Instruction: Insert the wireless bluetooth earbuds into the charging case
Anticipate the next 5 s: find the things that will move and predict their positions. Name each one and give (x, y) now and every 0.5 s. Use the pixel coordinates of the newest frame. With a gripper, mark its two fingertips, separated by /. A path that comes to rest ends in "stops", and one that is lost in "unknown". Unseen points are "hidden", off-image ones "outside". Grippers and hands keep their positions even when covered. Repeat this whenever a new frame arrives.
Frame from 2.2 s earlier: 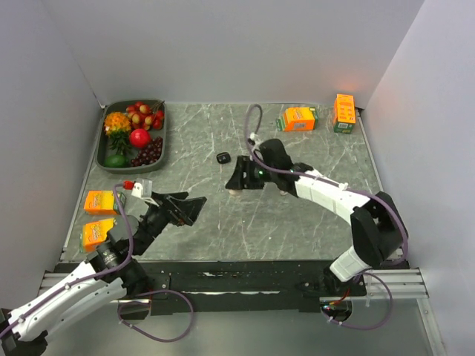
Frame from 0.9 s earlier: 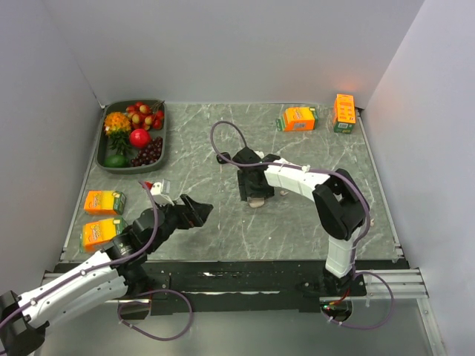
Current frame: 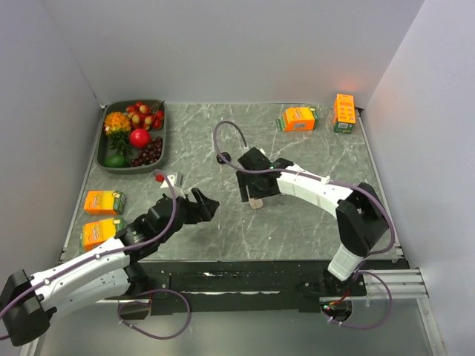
beige earbud charging case: (256, 202) (256, 202) (254, 205) (232, 206) (221, 228) (220, 240) (220, 239) (221, 239) (226, 225) (234, 198) (236, 197)
robot's left gripper: (198, 204)/(217, 202) (191, 209)/(210, 207) (191, 210)/(210, 208) (191, 211)/(210, 208) (190, 211)/(209, 209) (187, 212)/(205, 209) (182, 213)/(199, 208) (177, 214)/(195, 208) (178, 214)/(195, 209) (178, 214)/(196, 208) (180, 213)/(199, 207)
robot's right gripper: (247, 199)/(266, 194) (247, 204)/(264, 199) (249, 207)/(260, 204) (228, 208)/(235, 210) (234, 209)/(244, 214) (226, 213)/(240, 209) (213, 240)/(233, 230) (216, 240)/(231, 234) (226, 226)/(239, 225) (231, 191)/(243, 196) (230, 195)/(246, 203)

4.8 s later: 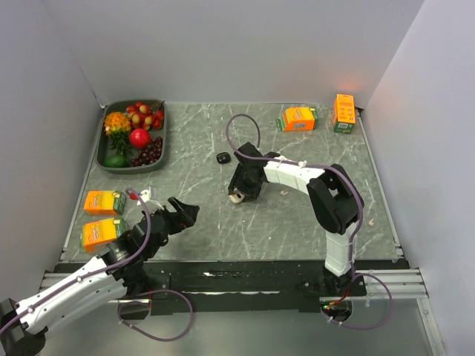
beige earbud charging case: (236, 197) (236, 198) (235, 200) (235, 200) (235, 200) (235, 200) (234, 202) (234, 204) (235, 205) (238, 206) (239, 206)
robot's left gripper: (179, 213)/(197, 207) (180, 212)/(199, 205) (203, 207)/(221, 198) (219, 209)/(232, 204) (183, 226)/(199, 213) (176, 232)/(192, 218) (176, 233)/(192, 220) (176, 233)/(192, 220) (171, 234)/(188, 220) (169, 228)/(189, 215) (193, 217)/(214, 206)
robot's right gripper: (231, 194)/(244, 200) (232, 195)/(251, 202) (262, 178)/(282, 183) (259, 193)/(276, 192) (230, 206)/(248, 194) (223, 209)/(239, 194) (226, 207)/(238, 197) (228, 205)/(242, 202) (228, 201)/(241, 207) (237, 199)/(258, 207) (259, 183)/(284, 189)

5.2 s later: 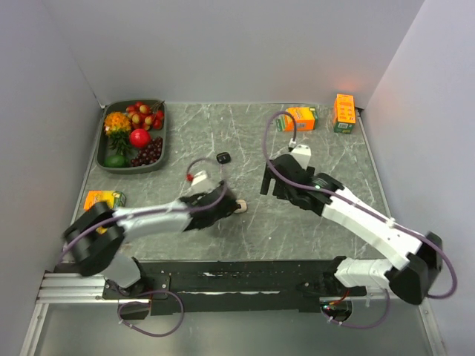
beige earbud charging case: (240, 206) hidden hidden hidden hidden hidden hidden hidden hidden (226, 217) (229, 214)
robot's left gripper: (212, 212)/(233, 201) (230, 211)/(253, 202) (225, 212)/(248, 205) (229, 210)/(251, 204) (228, 210)/(248, 205) (223, 210)/(243, 207) (223, 212)/(243, 210) (228, 212)/(242, 210) (218, 221)/(233, 223) (222, 213)/(233, 224) (226, 208)/(236, 221)
robot's right gripper: (267, 185)/(293, 190) (273, 185)/(299, 188) (275, 185)/(301, 187) (276, 183)/(302, 187) (278, 185)/(303, 188) (276, 185)/(301, 188) (275, 185)/(300, 188) (275, 187)/(300, 190) (273, 174)/(298, 176) (257, 189)/(275, 185) (234, 212)/(253, 200)

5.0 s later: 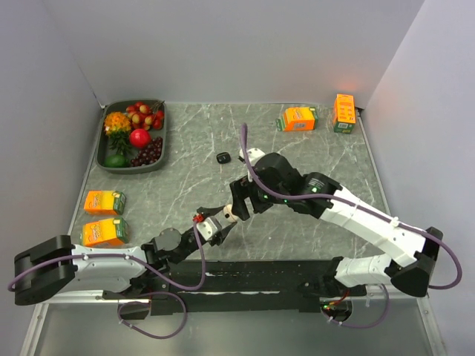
robot's right gripper: (233, 211)/(252, 199) (229, 211)/(245, 201) (229, 210)/(242, 202) (229, 209)/(243, 201) (230, 209)/(245, 200) (224, 212)/(238, 205) (225, 212)/(233, 207) (227, 211)/(231, 209) (226, 213)/(230, 211) stops

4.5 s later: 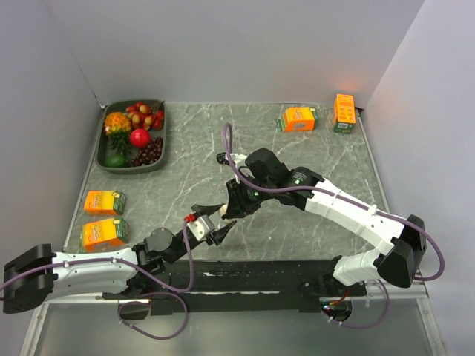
robot's right gripper: (227, 215)/(231, 212) (229, 216)/(232, 213) (228, 215)/(232, 212) (229, 216)/(232, 212) (231, 201)/(242, 193) (228, 209)/(240, 199) (229, 211)/(240, 201) stops

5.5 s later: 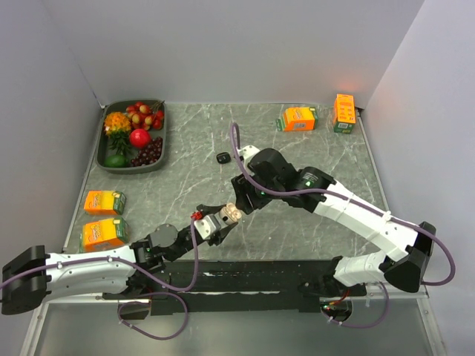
beige earbud charging case: (230, 214) (230, 213) (230, 213) (230, 212) (230, 211) (232, 211) (240, 201) (251, 206) (248, 217) (242, 222) (238, 224)
robot's left gripper: (228, 207)/(237, 221) (228, 206)/(237, 220) (228, 205)/(238, 219) (228, 205)/(237, 219) (228, 204)/(238, 218) (226, 201)/(239, 220) (217, 195)/(236, 218) (221, 198)/(235, 224) (235, 210)/(244, 238) (238, 211)/(245, 239) (243, 218)/(246, 241)
robot's right gripper: (237, 206)/(249, 198) (236, 202)/(248, 195) (229, 209)/(237, 204) (229, 206)/(238, 202) (231, 208)/(236, 206) (234, 207)/(234, 207) (245, 196)/(245, 196) (255, 198)/(255, 198) (249, 210)/(249, 209) (243, 216)/(243, 215) (239, 218)/(239, 217)

